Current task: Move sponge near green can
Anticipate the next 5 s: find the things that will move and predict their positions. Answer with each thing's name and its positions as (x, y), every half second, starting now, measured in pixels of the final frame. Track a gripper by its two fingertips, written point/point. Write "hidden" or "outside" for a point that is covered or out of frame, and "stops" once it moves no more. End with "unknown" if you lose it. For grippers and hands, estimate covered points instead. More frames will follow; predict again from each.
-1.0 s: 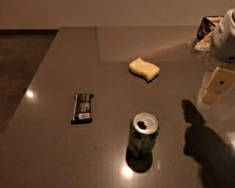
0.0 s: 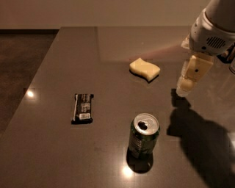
yellow sponge: (144, 69) (144, 69) (144, 69) (144, 69) (144, 69) (144, 69) (143, 69) (143, 71) (144, 73) (142, 82) (143, 95)
robot gripper: (181, 94)/(183, 45) (165, 85)/(175, 46) (155, 80)/(170, 49) (145, 79)/(162, 53) (137, 79)/(155, 56) (137, 80)/(153, 60) (142, 77)/(151, 66) (146, 75)/(151, 69) (148, 78)/(153, 71) (148, 87)/(152, 80) (151, 101)/(155, 93)

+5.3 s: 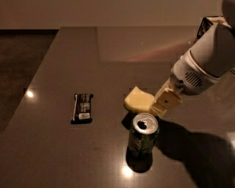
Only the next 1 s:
yellow sponge: (144, 103) (149, 115) (150, 121)
green can: (143, 135) (143, 137) (142, 141)
robot gripper: (153, 111)/(156, 101) (157, 123)/(161, 113) (158, 130)/(162, 119)

